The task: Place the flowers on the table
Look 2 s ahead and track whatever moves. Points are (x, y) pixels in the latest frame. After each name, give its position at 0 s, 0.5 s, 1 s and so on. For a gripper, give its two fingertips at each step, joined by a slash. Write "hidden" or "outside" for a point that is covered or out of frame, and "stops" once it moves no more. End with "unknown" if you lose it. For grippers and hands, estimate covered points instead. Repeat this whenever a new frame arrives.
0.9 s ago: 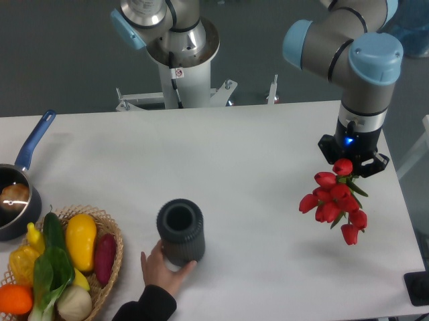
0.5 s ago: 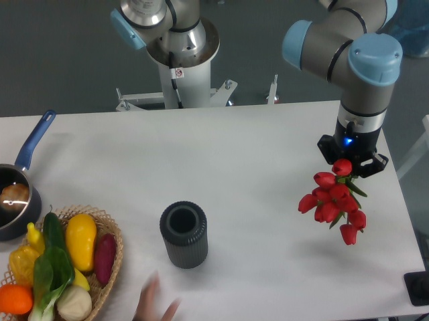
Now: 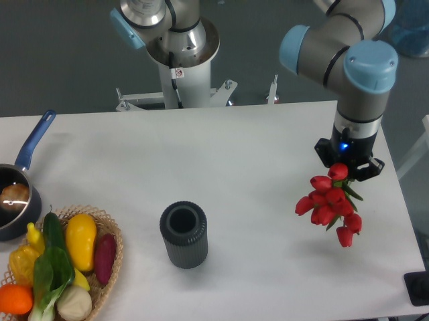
red tulip bouquet: (332, 202) (311, 213) (296, 222) (291, 225) (291, 225)
gripper: (348, 184)/(342, 182) (323, 195)/(316, 192) (326, 207)/(292, 191) (314, 217)/(278, 201) (316, 222)/(280, 202)

